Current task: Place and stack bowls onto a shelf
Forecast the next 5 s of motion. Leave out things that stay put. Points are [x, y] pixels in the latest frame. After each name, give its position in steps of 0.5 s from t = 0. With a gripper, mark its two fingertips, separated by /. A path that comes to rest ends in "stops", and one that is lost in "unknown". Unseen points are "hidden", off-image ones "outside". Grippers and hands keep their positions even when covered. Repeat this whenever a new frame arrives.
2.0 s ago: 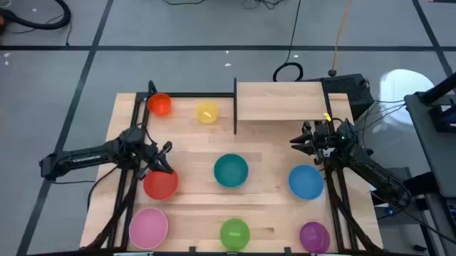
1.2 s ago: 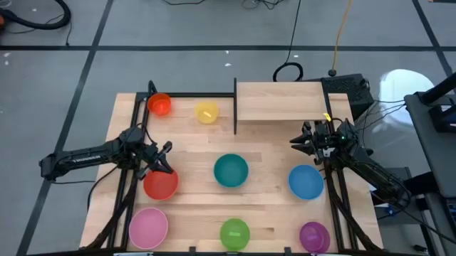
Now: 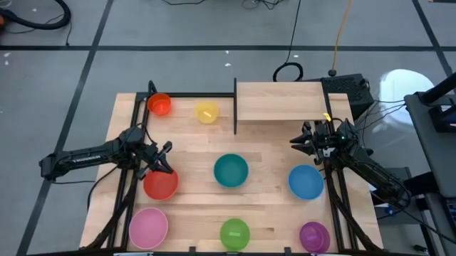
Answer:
robot's left gripper: [173, 174]/[172, 175] [173, 173]/[172, 175] [173, 173]/[172, 174] [180, 151]/[180, 152] [175, 142]/[175, 143] [184, 145]/[184, 146] [187, 149]/[187, 150] [188, 153]/[187, 153] [201, 155]/[202, 158] [212, 168]/[211, 174] [218, 179]/[216, 185]
robot's right gripper: [291, 147]/[290, 144] [291, 147]/[290, 144] [291, 147]/[290, 143] [292, 147]/[290, 143] [297, 144]/[295, 140] [298, 149]/[296, 145] [299, 153]/[297, 148] [300, 153]/[297, 148] [301, 153]/[298, 148] [306, 153]/[303, 148] [308, 155]/[304, 151]

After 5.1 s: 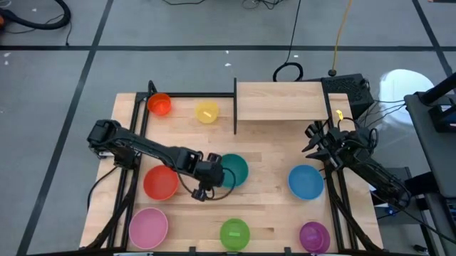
teal bowl: [231, 171] [231, 171] [231, 171] [228, 166] [222, 151] [222, 128] [230, 95] [238, 71] [243, 83] [246, 92] [246, 95]
robot's left gripper: [219, 179]/[217, 185] [221, 179]/[218, 185] [222, 182]/[220, 188] [222, 184]/[221, 188] [225, 177]/[225, 177] [222, 143]/[222, 144] [231, 102]/[231, 102] [250, 90]/[250, 90] [253, 105]/[253, 106] [250, 110]/[250, 110] [250, 113]/[250, 114]

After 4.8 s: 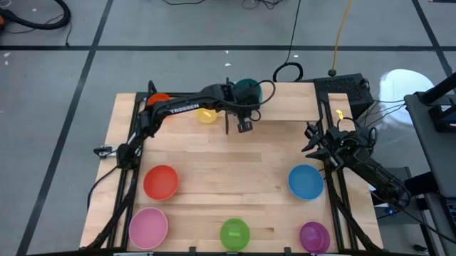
robot's left gripper: [250, 113]/[250, 113] [250, 114]/[250, 116] [253, 111]/[253, 113] [253, 109]/[253, 111] [254, 107]/[254, 109] [254, 102]/[255, 104] [234, 91]/[235, 94] [207, 96]/[208, 98] [184, 98]/[185, 100] [169, 91]/[170, 94] [159, 88]/[160, 91]
robot's right gripper: [307, 155]/[304, 151] [307, 155]/[304, 151] [307, 155]/[304, 151] [307, 155]/[304, 151] [307, 155]/[304, 151] [310, 148]/[307, 144] [327, 145]/[323, 139] [321, 140]/[318, 136] [319, 148]/[319, 145] [318, 155]/[319, 152] [312, 172]/[311, 170]

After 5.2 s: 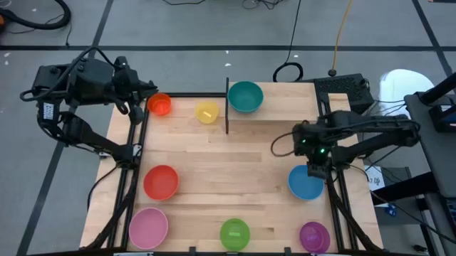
blue bowl: [306, 182] [306, 182] [306, 182] [306, 183] [306, 183] [302, 183] [299, 184] [299, 184] [295, 180] [297, 180] [293, 184]
robot's right gripper: [308, 177]/[308, 175] [303, 188]/[304, 186] [294, 195]/[295, 194] [291, 192]/[292, 190] [290, 194]/[290, 192] [287, 191]/[288, 190] [284, 195]/[285, 193] [286, 199]/[287, 197] [284, 196]/[284, 195] [285, 192]/[285, 192] [290, 204]/[290, 203]

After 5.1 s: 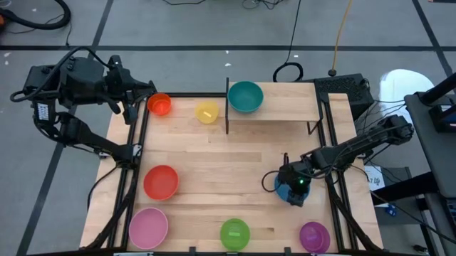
blue bowl: [292, 186] [292, 186] [292, 186] [292, 186] [292, 186] [292, 186] [292, 186] [292, 186] [290, 182] [289, 178] [292, 160]
robot's right gripper: [291, 205]/[292, 204] [289, 207]/[289, 205] [291, 209]/[290, 208] [299, 189]/[299, 189] [301, 180]/[301, 180] [293, 183]/[292, 181] [300, 207]/[298, 203] [298, 206]/[296, 202] [296, 207]/[294, 203] [295, 205]/[294, 203] [294, 180]/[294, 180]

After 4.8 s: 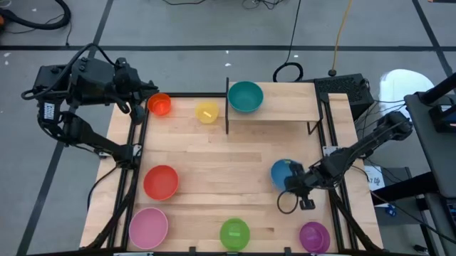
blue bowl: [288, 176] [298, 137] [281, 88] [257, 83] [249, 90] [247, 96] stops
robot's left gripper: [159, 89]/[160, 92] [159, 89]/[160, 91] [161, 89]/[162, 92] [161, 89]/[162, 92] [161, 89]/[162, 92] [161, 89]/[162, 92] [161, 89]/[162, 92] [164, 100]/[164, 103] [171, 127]/[171, 127] [169, 159]/[170, 160] [168, 174]/[170, 175]
robot's right gripper: [291, 193]/[291, 193] [294, 153]/[294, 153] [273, 109]/[273, 109] [250, 100]/[250, 100] [244, 107]/[244, 107] [246, 115]/[246, 114] [245, 105]/[245, 99] [259, 99]/[260, 92] [281, 96]/[282, 88] [289, 94]/[290, 86] [289, 93]/[290, 84]

